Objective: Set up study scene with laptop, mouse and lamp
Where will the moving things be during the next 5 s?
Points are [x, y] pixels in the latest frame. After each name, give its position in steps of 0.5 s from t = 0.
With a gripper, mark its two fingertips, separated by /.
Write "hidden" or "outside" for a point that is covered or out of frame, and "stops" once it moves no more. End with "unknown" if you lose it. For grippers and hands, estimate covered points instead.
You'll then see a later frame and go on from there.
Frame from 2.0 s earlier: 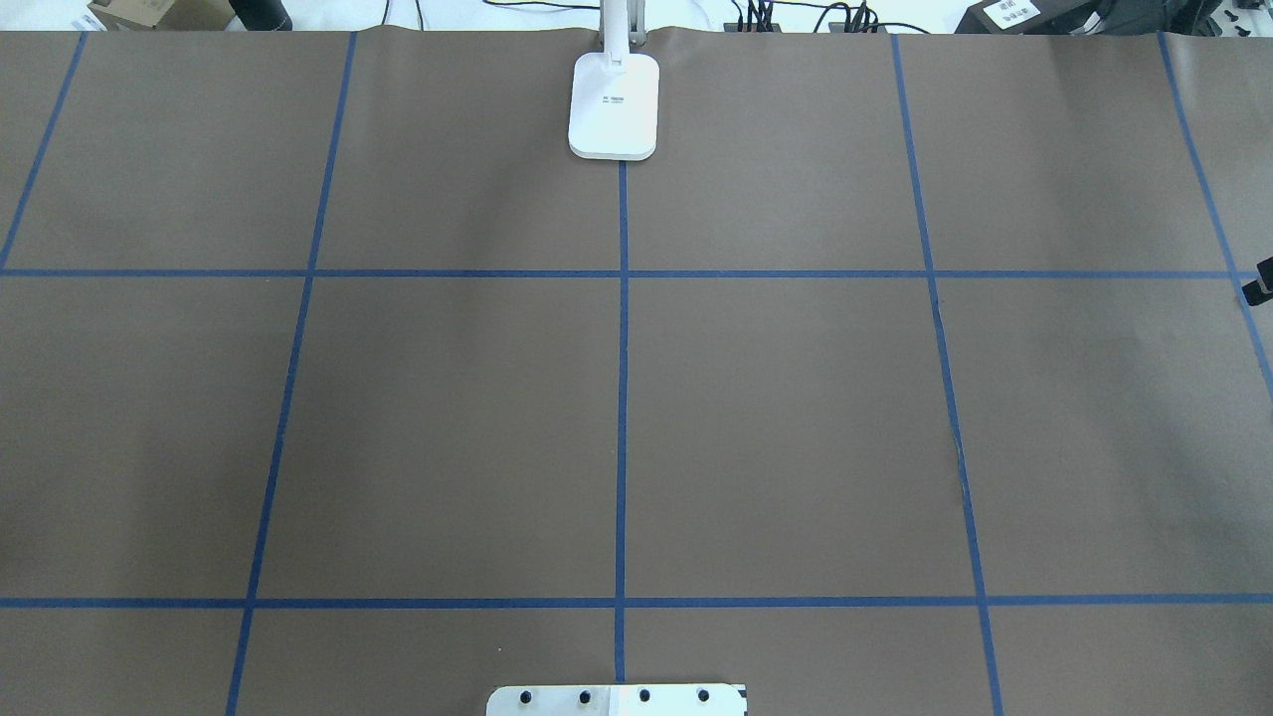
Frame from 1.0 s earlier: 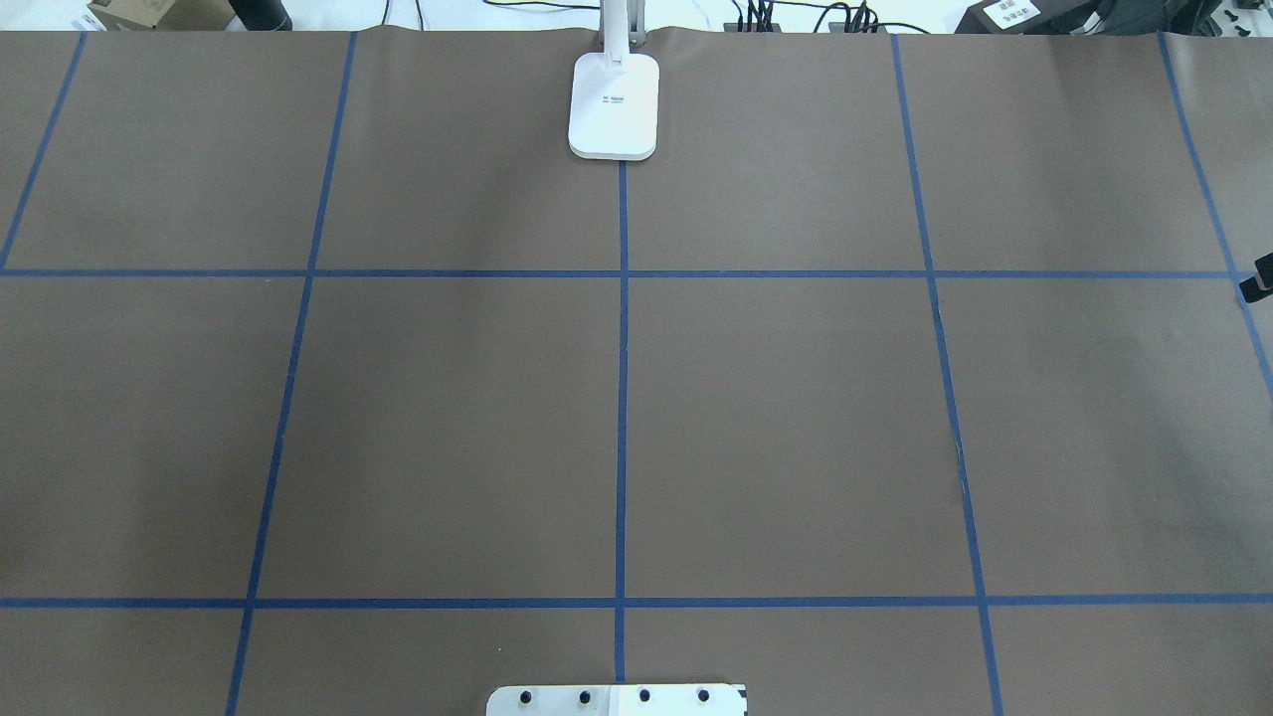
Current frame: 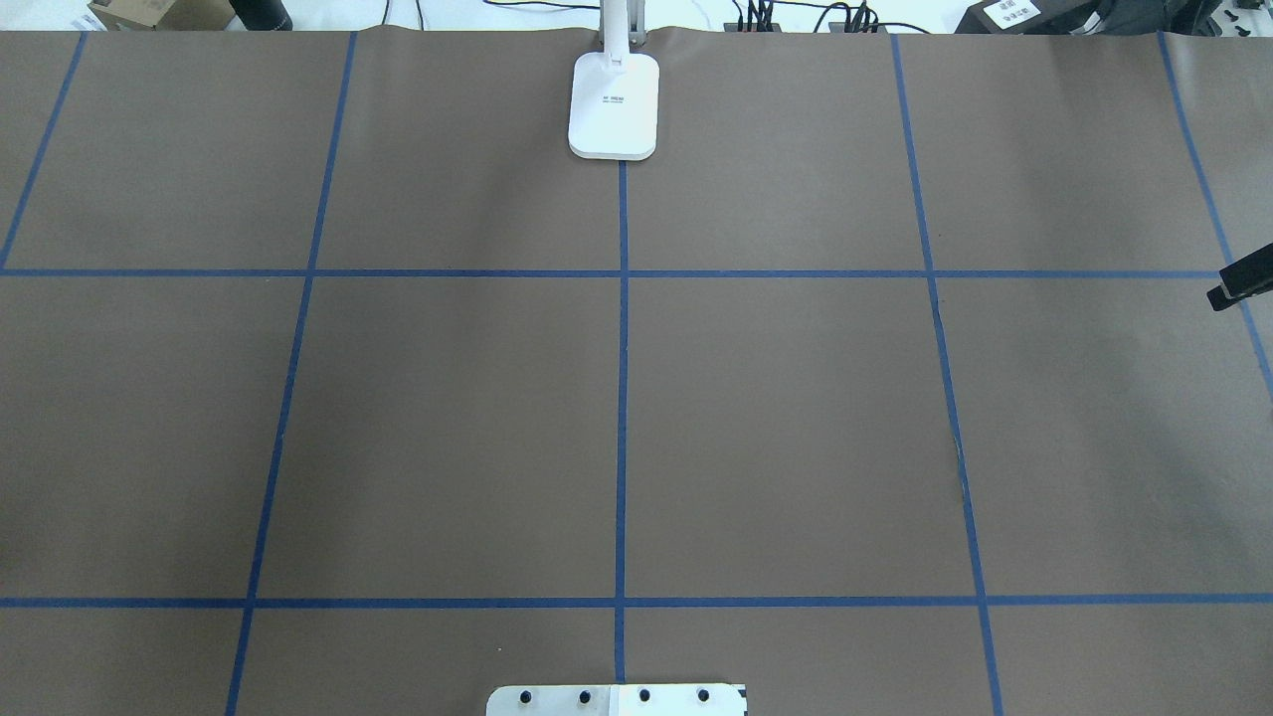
robot's right gripper: [1216, 302]/outside [1184, 306]/[1259, 293] [1171, 297]/[1244, 283] [1153, 304]/[1224, 288] [1146, 309]/[1217, 293] [1140, 314]/[1209, 297] [1129, 316]/[1198, 300] stops

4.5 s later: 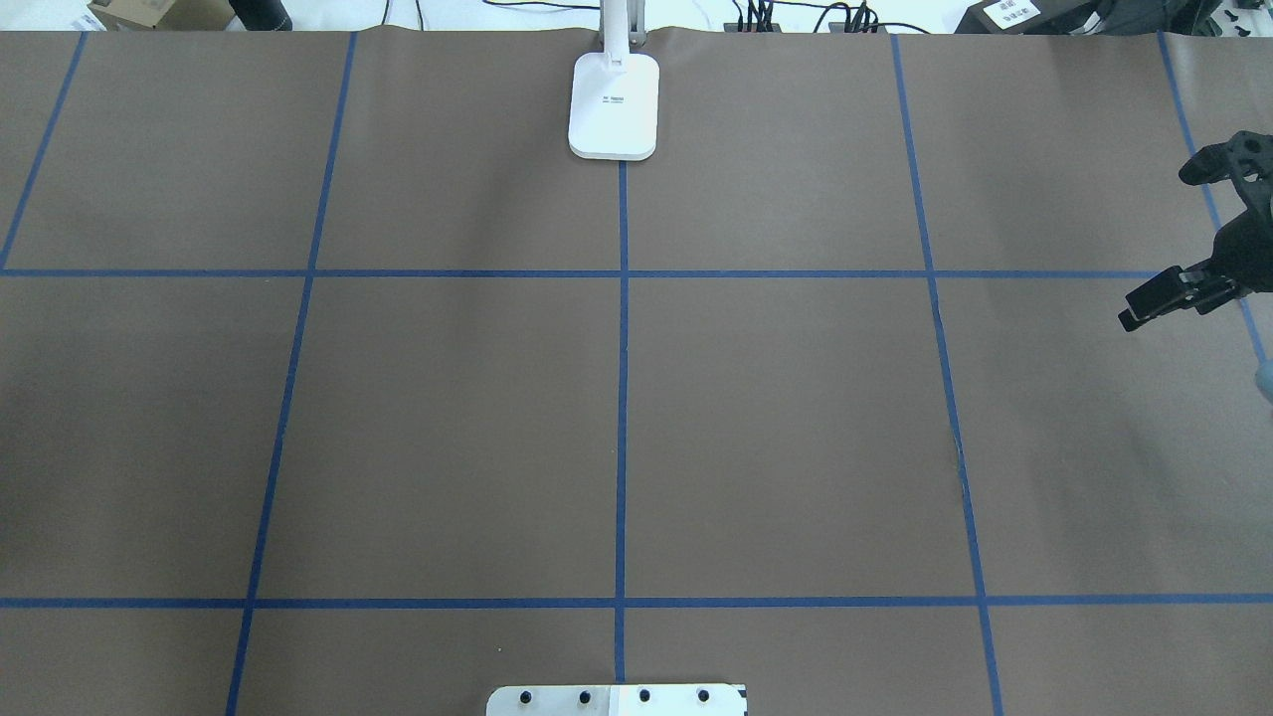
open grey laptop: hidden hidden [6, 394] [181, 270] [420, 266] [540, 333] [584, 358] [611, 332] [611, 299] [611, 267] [611, 249]
robot's left gripper: outside outside outside outside [332, 136]/[333, 131] [507, 233]/[508, 228] [563, 237]/[564, 233] [616, 210]/[617, 205] [614, 178]/[614, 174] [605, 144]/[605, 140] [603, 136]/[603, 116]

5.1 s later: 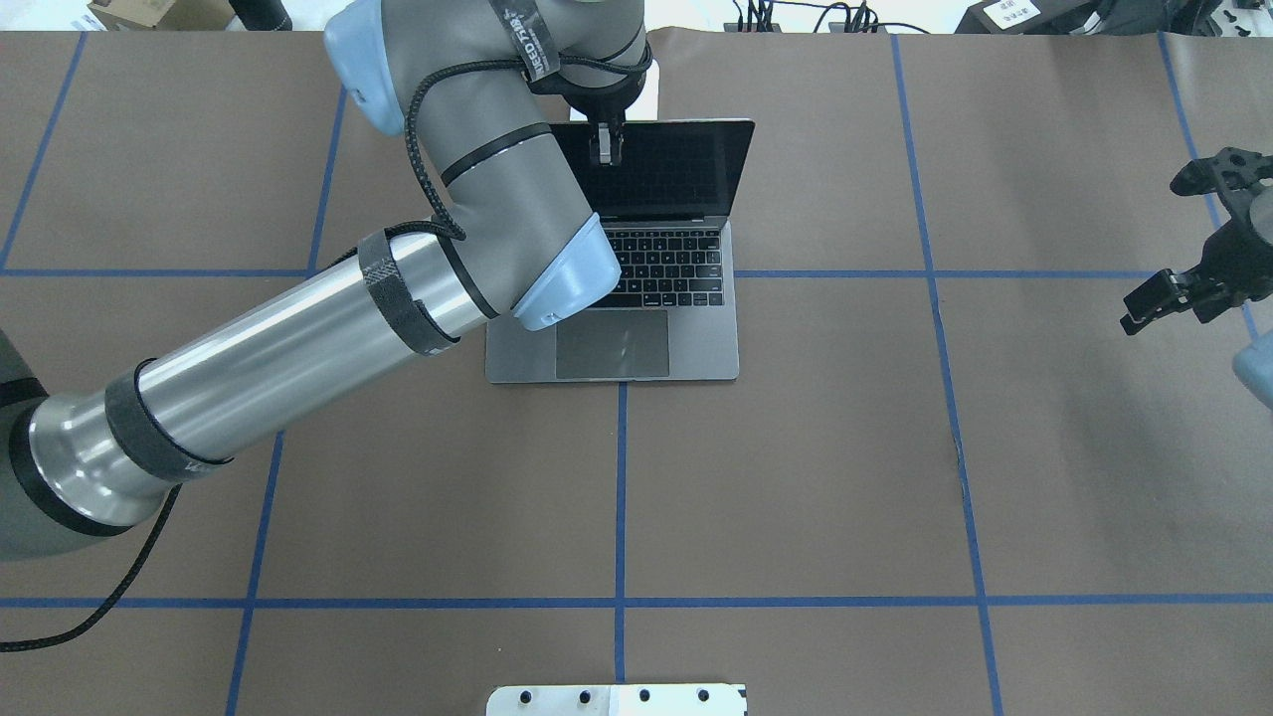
robot's left gripper: [600, 139]/[600, 108] [508, 180]/[519, 94] [334, 252]/[389, 174] [288, 254]/[357, 187] [285, 243]/[355, 176] [245, 232]/[329, 178] [157, 229]/[254, 196] [128, 235]/[228, 209] [102, 242]/[205, 226] stops
robot's right gripper: [1129, 326]/[1198, 315] [1125, 321]/[1194, 310] [1157, 330]/[1222, 311] outside outside outside outside outside outside outside outside

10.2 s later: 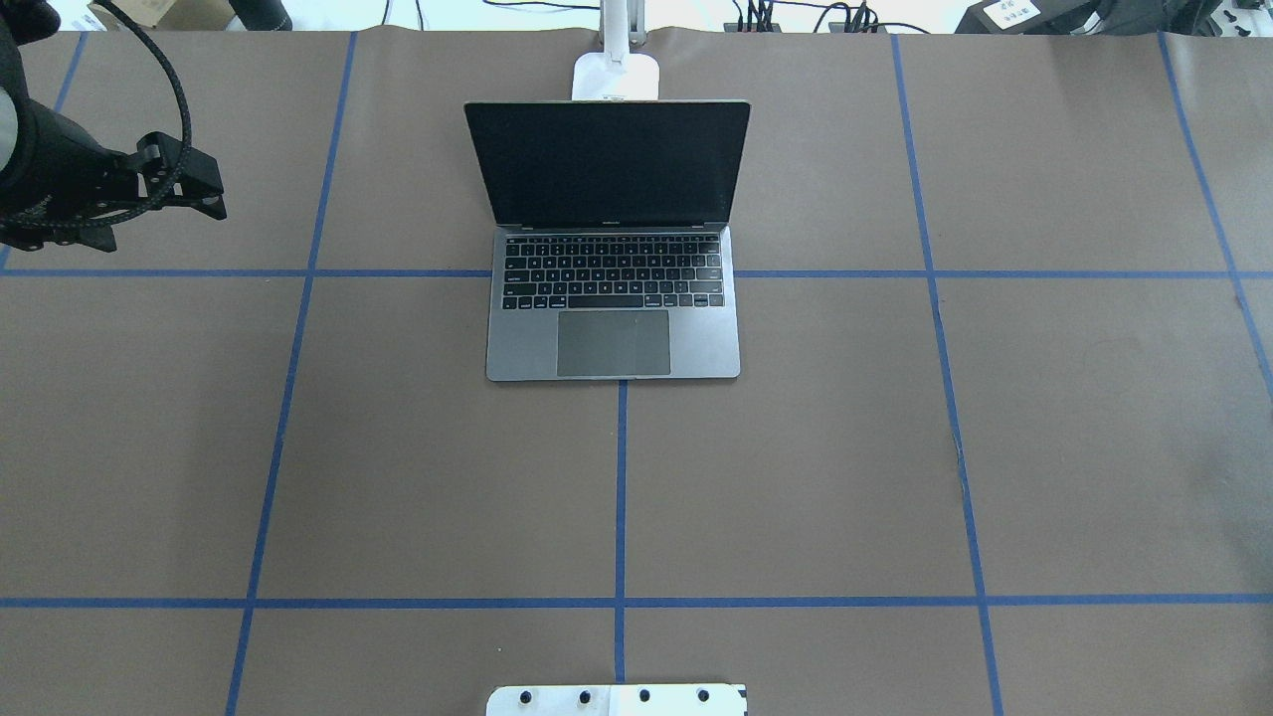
black mouse pad: hidden hidden [1249, 509] [1237, 434] [1171, 380] [1059, 374] [967, 353] [904, 329] [876, 316] [870, 312] [866, 313]
robot's right gripper: outside outside outside outside [1195, 344]/[1196, 344] [1056, 320]/[1056, 320] [949, 296]/[949, 296] [880, 265]/[880, 266] [855, 248]/[855, 248] [849, 237]/[856, 246] [840, 199]/[869, 237]

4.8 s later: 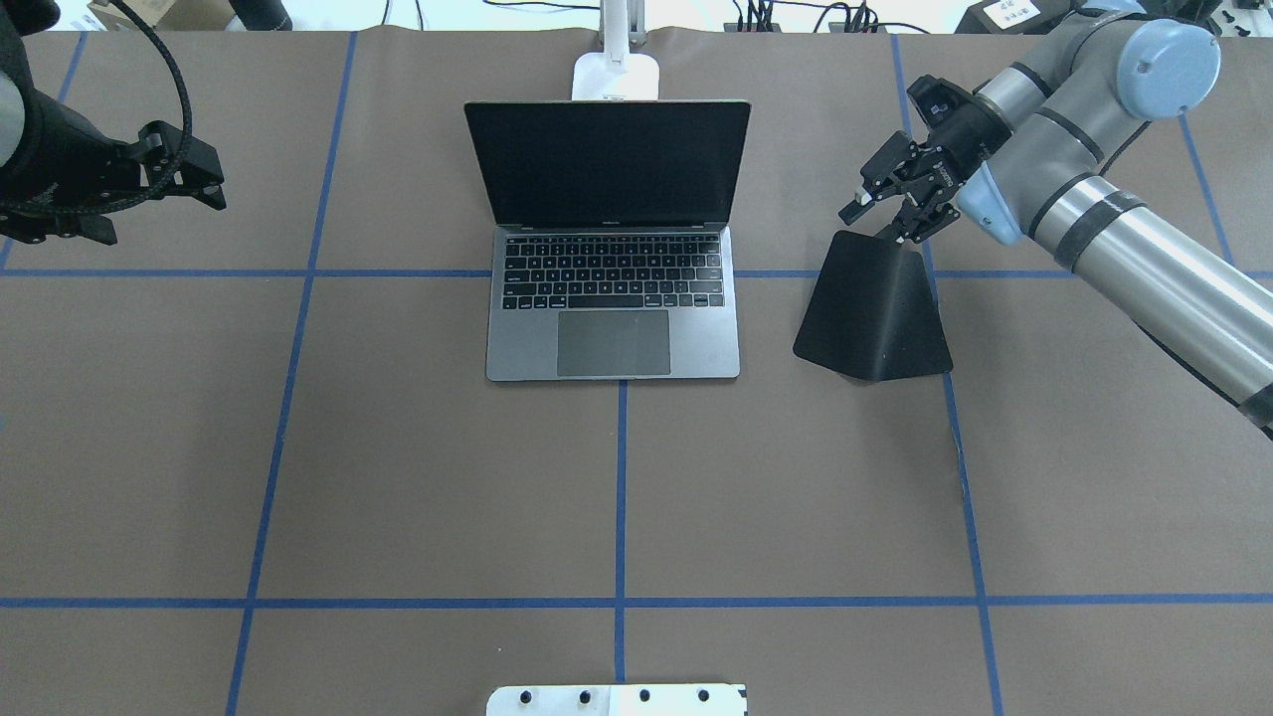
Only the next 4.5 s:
robot's left gripper: [114, 234]/[215, 203] [114, 235]/[214, 202] [111, 237]/[212, 203] [106, 240]/[208, 214] [65, 266]/[167, 268] outside/[48, 376] outside outside outside outside
robot's right gripper: [845, 219]/[867, 245] [829, 178]/[860, 222] [853, 156]/[882, 202] [961, 204]/[1000, 235] [1076, 236]/[1131, 249] [1155, 251]/[1229, 254] [1207, 265]/outside [1233, 275]/outside stops

